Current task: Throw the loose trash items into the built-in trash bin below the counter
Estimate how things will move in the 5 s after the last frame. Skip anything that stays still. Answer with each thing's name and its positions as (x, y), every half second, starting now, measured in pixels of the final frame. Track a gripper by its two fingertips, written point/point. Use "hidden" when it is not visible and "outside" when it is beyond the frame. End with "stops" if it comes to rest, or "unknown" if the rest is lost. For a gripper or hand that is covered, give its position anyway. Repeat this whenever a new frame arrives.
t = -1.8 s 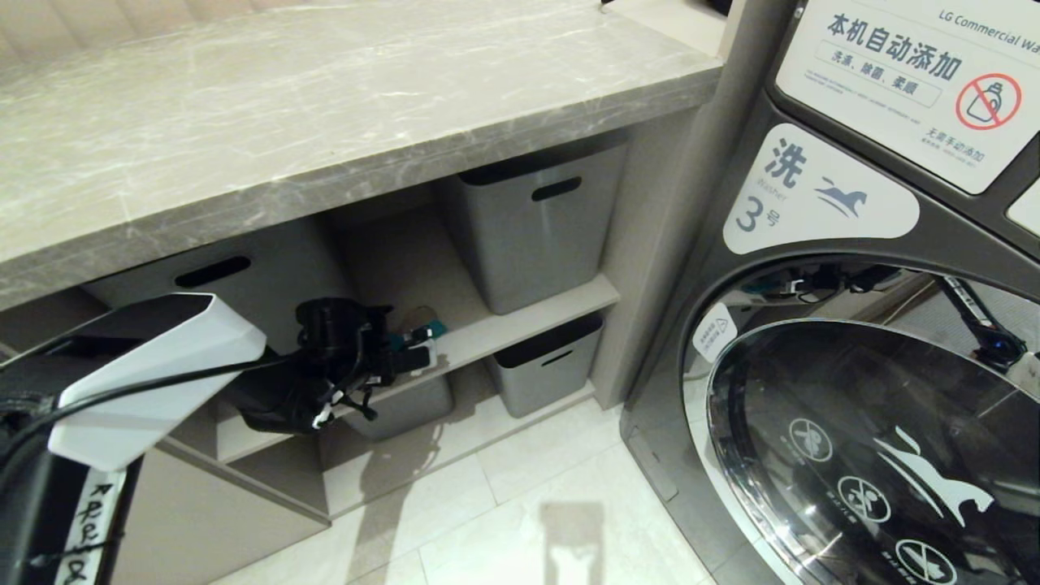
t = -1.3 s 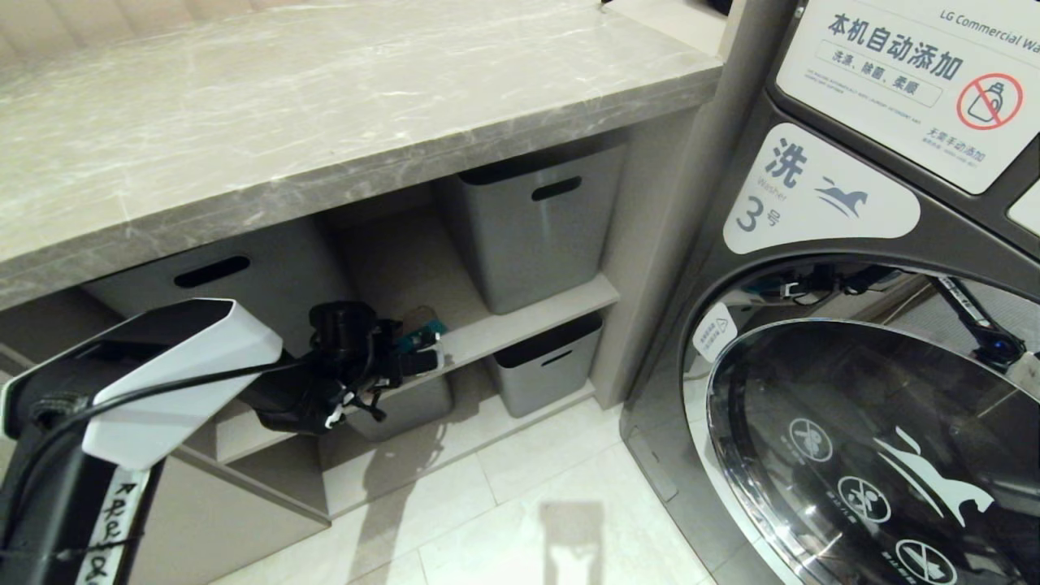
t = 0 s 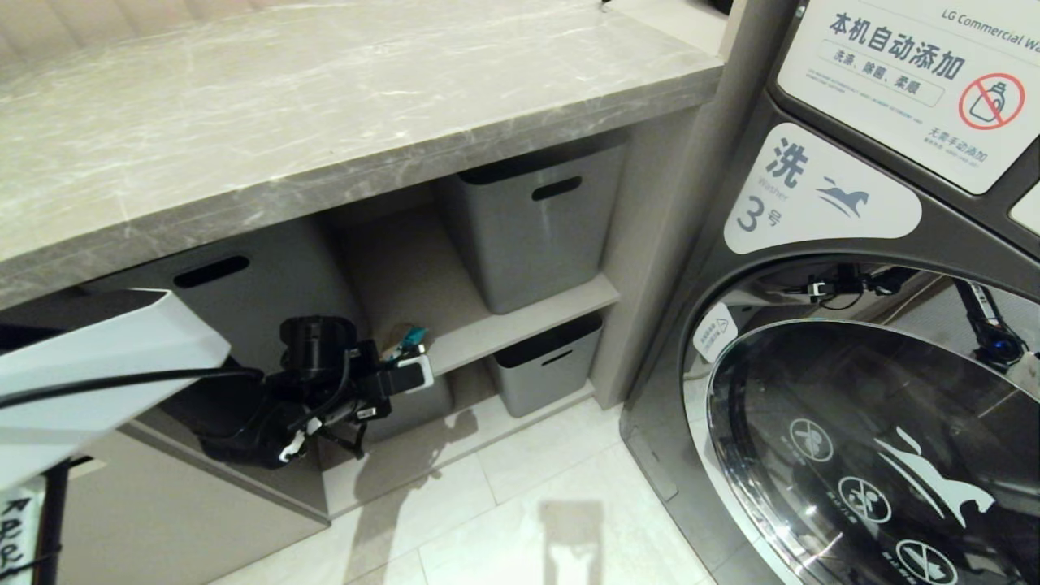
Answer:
torn cardboard scrap: (405, 343) (394, 355) (379, 381) (360, 406) (270, 403) (211, 474) (160, 511) (106, 552) (73, 570) (55, 569) (55, 568)
robot's left gripper: (402, 373)/(402, 374) (391, 388)/(391, 390) (374, 434)/(374, 436) (355, 446)/(356, 448) (271, 447)/(273, 449) (213, 536)/(215, 538) (157, 560)/(160, 562) outside outside outside outside

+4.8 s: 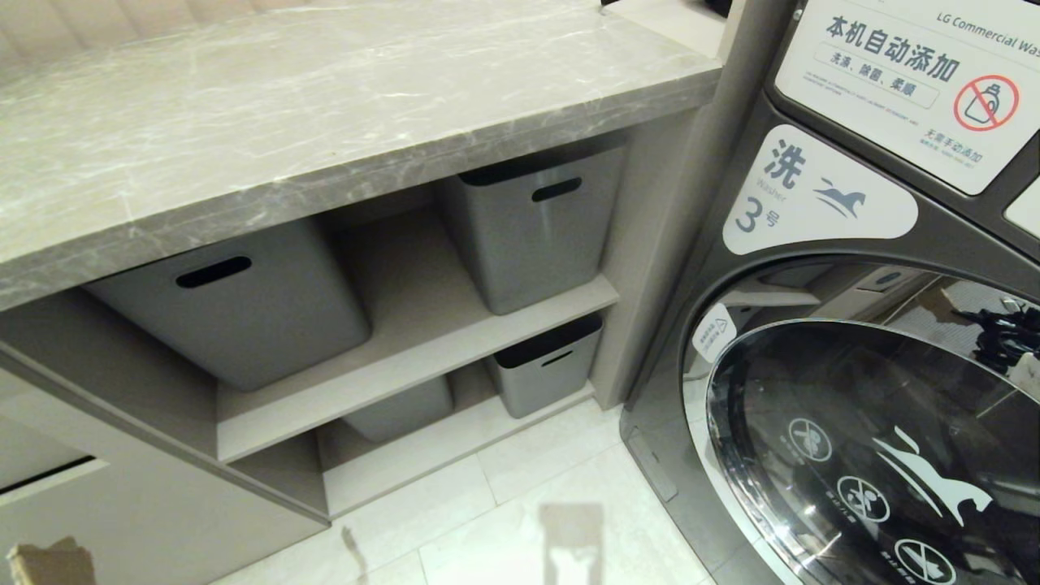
trash bin flap with blue label: (28, 442) (28, 442) (30, 443) (44, 447) (58, 450) (68, 453) (68, 453) (69, 454) (74, 457) (90, 459) (105, 461)

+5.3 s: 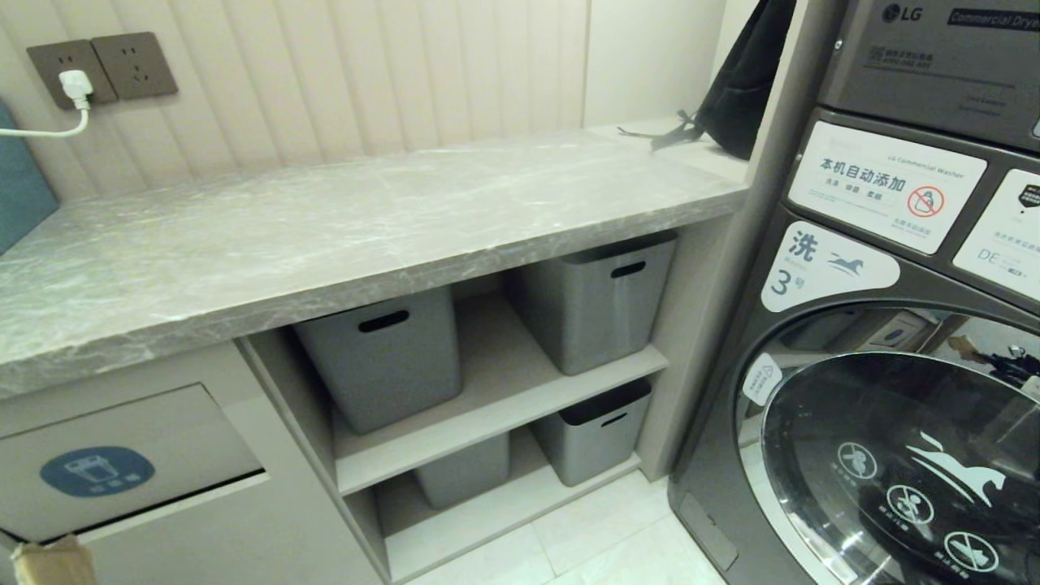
torn cardboard scrap: (57, 567) (58, 567) (58, 567) (66, 568) (110, 570) (156, 574) (193, 555) (216, 520) (234, 482) (252, 445) (268, 435)
trash bin flap with blue label: (114, 462) (167, 431) (219, 401) (241, 388) stops
robot's left gripper: outside outside outside outside outside outside (203, 544)/(204, 542) (228, 512)/(229, 510) (250, 479)/(251, 477) (254, 440)/(254, 438) (246, 428)/(246, 426)

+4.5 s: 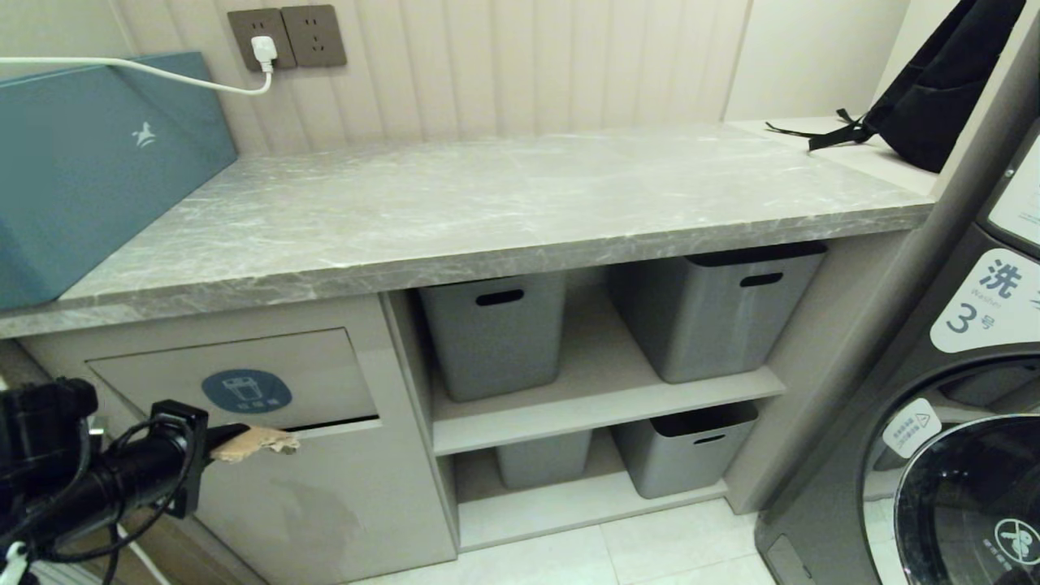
torn cardboard scrap: (253, 442) (269, 435) (285, 427) (299, 418) (312, 408) (325, 398) hidden hidden hidden hidden hidden
trash bin flap with blue label: (241, 388) (241, 388) (241, 388) (242, 381) (245, 368) (248, 355) (245, 367) (238, 392) stops
robot's left gripper: (253, 439)/(254, 437) (247, 428)/(247, 426) (280, 429)/(280, 427) (295, 401)/(295, 400) (298, 372)/(297, 371) (304, 380)/(303, 369) (304, 398)/(301, 358) (273, 411)/(271, 382) (235, 451)/(235, 449) (202, 496)/(203, 495) (191, 513)/(194, 514)

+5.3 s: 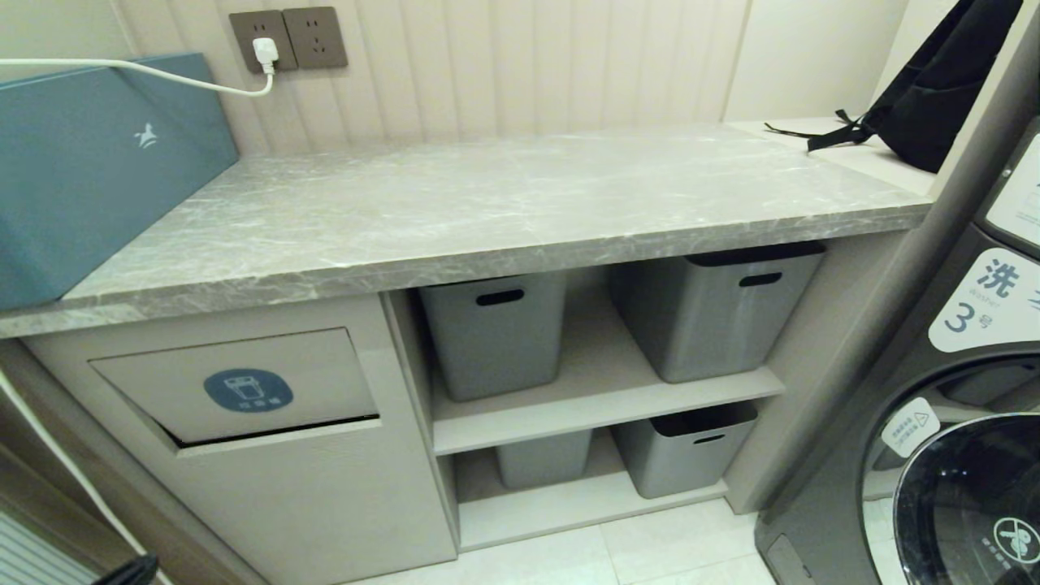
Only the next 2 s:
robot's left gripper: (167, 566)/(170, 568) outside outside outside outside

